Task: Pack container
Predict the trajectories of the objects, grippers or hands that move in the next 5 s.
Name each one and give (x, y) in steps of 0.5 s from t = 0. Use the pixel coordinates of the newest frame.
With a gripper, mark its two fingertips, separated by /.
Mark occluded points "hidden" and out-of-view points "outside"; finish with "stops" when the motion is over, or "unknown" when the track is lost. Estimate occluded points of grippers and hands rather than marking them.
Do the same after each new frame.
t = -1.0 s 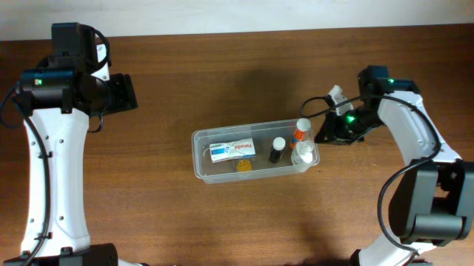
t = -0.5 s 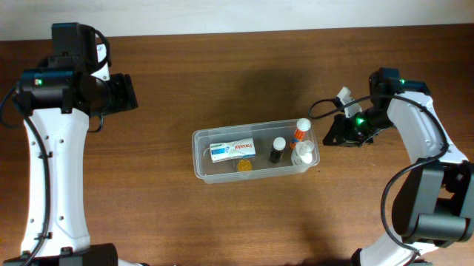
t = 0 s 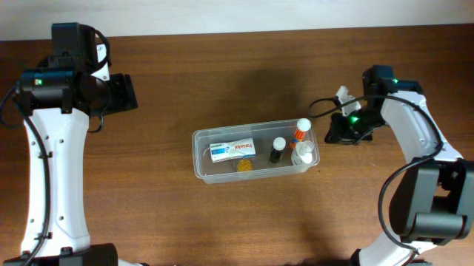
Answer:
clear plastic container with medicines: (256, 151) (251, 152) (247, 153) stops
robot's left gripper: (101, 105)/(131, 98) (101, 106)/(131, 99) (101, 106)/(131, 99) (99, 104)/(133, 96) (94, 96)/(137, 87) (98, 109)/(147, 105) (95, 190)/(142, 184) (97, 209)/(144, 204) stops
robot's right gripper: (326, 142)/(327, 142) (310, 145)/(312, 145) (308, 147)/(310, 147) (320, 126)/(326, 126) (326, 81)/(361, 82) (349, 93)/(392, 95) (356, 163)/(401, 164) (355, 170)/(399, 172) (355, 175)/(399, 176) (339, 165)/(383, 156) (320, 168)/(358, 156)

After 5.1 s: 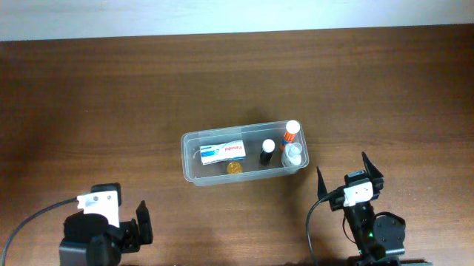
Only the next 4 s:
robot's left gripper: (97, 210)/(144, 204) (97, 210)/(144, 204) (97, 210)/(144, 204) (98, 200)/(145, 195) (106, 173)/(148, 166) (119, 172)/(159, 169) stops

